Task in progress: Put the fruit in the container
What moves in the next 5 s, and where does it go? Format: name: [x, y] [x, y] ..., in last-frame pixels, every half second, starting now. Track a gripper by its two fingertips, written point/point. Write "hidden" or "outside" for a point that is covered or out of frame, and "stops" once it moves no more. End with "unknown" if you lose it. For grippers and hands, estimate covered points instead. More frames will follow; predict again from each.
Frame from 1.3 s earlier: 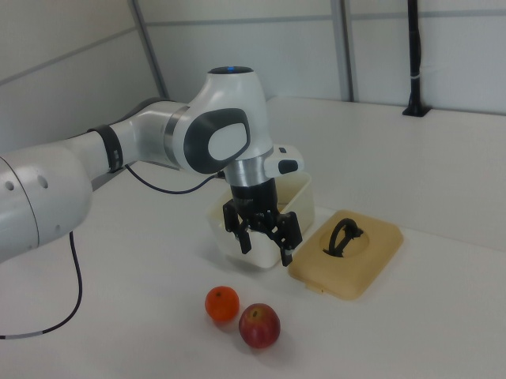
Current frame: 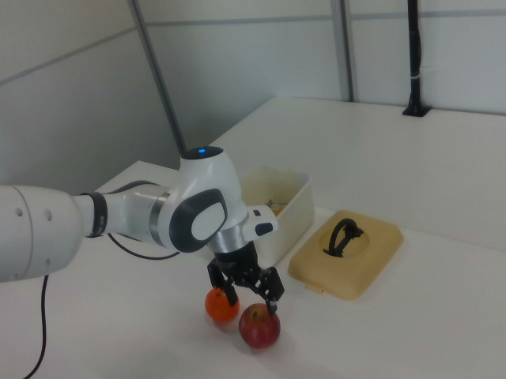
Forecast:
red apple: [259, 325] [262, 325] [261, 301] [258, 259] [256, 223] [258, 227] [260, 231] [262, 234] [262, 234] [262, 234] hidden
orange: [222, 304] [222, 304] [222, 304] [222, 304] [222, 304] [222, 304] [222, 304] [223, 298] [227, 257] [231, 216] [251, 220]
gripper: [273, 311]/[237, 304] [280, 327]/[244, 324] [288, 280]/[256, 275] [277, 204]/[249, 196] [266, 208]/[237, 199] [241, 251]/[209, 245] [227, 297]/[194, 292] [237, 311]/[204, 310] [238, 292]/[212, 292] [245, 226]/[219, 225] [262, 217]/[236, 212]

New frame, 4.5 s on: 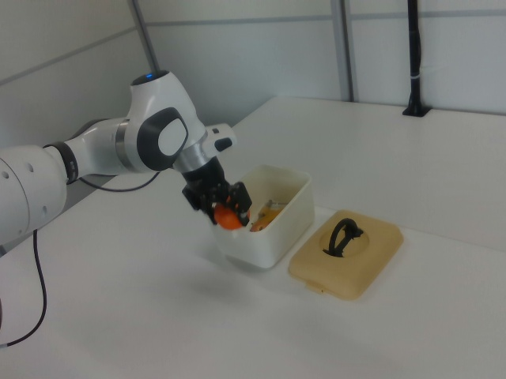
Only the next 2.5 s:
orange: [231, 213] [252, 220] [251, 223] [250, 225] stops
gripper: [246, 221]/[220, 220] [263, 217]/[236, 212] [255, 221]/[222, 219] [276, 243]/[238, 239] [282, 251]/[243, 243] [289, 255]/[249, 246]

